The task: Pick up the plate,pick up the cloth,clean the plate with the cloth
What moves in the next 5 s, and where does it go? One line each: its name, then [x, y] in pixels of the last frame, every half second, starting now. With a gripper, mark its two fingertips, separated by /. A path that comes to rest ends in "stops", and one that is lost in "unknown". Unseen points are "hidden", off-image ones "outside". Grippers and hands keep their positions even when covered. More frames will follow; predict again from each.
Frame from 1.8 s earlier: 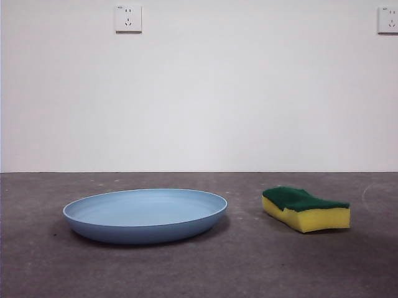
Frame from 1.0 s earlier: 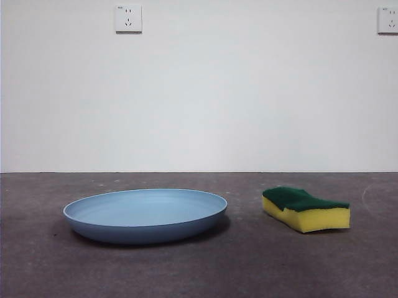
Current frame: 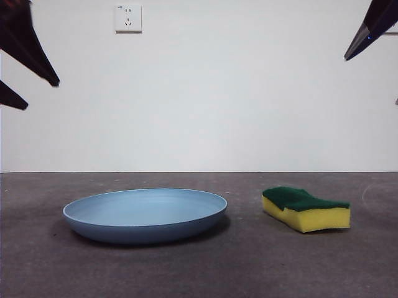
blue plate: [145, 215] [145, 215] [145, 215] [141, 204] [134, 145] [128, 138] [127, 140] [160, 148] [193, 156] [205, 159] [187, 160]
yellow and green sponge: [305, 210] [305, 210] [305, 210] [305, 210] [305, 210] [305, 210] [301, 211] [257, 149] [209, 107] [188, 146] [248, 160]
left gripper: [57, 84]/[26, 107] [95, 160]/[62, 168] [96, 204]/[69, 205] [91, 185]/[82, 184] [83, 125]/[78, 124] [78, 118]/[72, 116] [77, 119]/[72, 117] [107, 125]/[101, 124] [136, 129]/[131, 128] [147, 126]/[141, 125] [131, 130]/[125, 129]
right gripper: [346, 59]/[396, 102] [347, 60]/[396, 102] [347, 60]/[396, 102] [327, 59]/[378, 92] [285, 144]/[336, 151] [281, 201]/[324, 196] [294, 209]/[305, 204] [255, 144]/[261, 141] [208, 99]/[214, 97] [185, 141]/[191, 137] [243, 157]/[250, 153]

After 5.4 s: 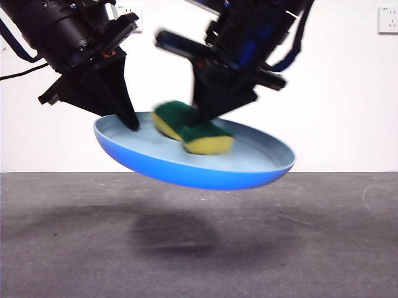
blue plate: [194, 151] [204, 149] [191, 164] [196, 151] [171, 175] [145, 207] [142, 215] stops
yellow and green sponge: [192, 129] [179, 162] [261, 164] [188, 141] [187, 133] [223, 114] [258, 98] [292, 139] [305, 209] [292, 205] [296, 203]
left gripper: [136, 129]/[131, 128] [144, 124]/[138, 123] [130, 135]/[125, 133] [133, 127]/[127, 126] [117, 149]/[111, 149] [100, 188]/[95, 187] [109, 179]/[87, 181] [111, 120]/[68, 124] [94, 68]/[47, 74] [83, 63]/[36, 70] [82, 64]/[36, 71]
right gripper: [191, 124]/[198, 122] [174, 158]/[183, 155] [255, 161]/[262, 158] [183, 138]/[191, 136] [182, 127]/[190, 125] [217, 108]/[224, 106] [252, 92]/[259, 90] [285, 134]/[292, 132] [298, 206]/[309, 202] [277, 214]/[334, 208] [293, 195]/[357, 188]

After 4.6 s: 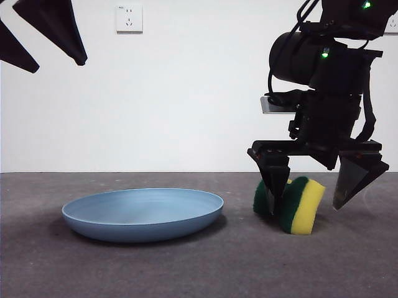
yellow and green sponge: [290, 205] [297, 203] [308, 206] [314, 209] stops
left gripper: [83, 63]/[36, 70] [82, 64]/[36, 71] [75, 67]/[37, 72] [61, 66]/[47, 70] [39, 64]/[37, 68] [32, 71]/[30, 75] outside outside outside outside outside
right gripper: [274, 215]/[336, 208] [296, 192]/[360, 185] [295, 165]/[352, 167] [283, 103]/[303, 108] [299, 76]/[302, 79] [310, 74]/[313, 79] stops

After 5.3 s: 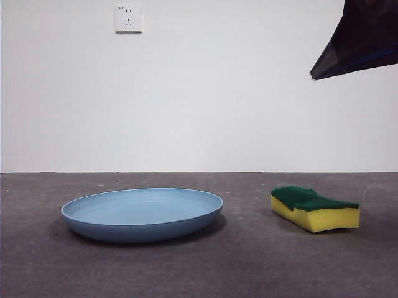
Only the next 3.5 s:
right gripper: [310, 74]/[313, 79] [322, 68]/[325, 73] outside outside outside outside outside outside

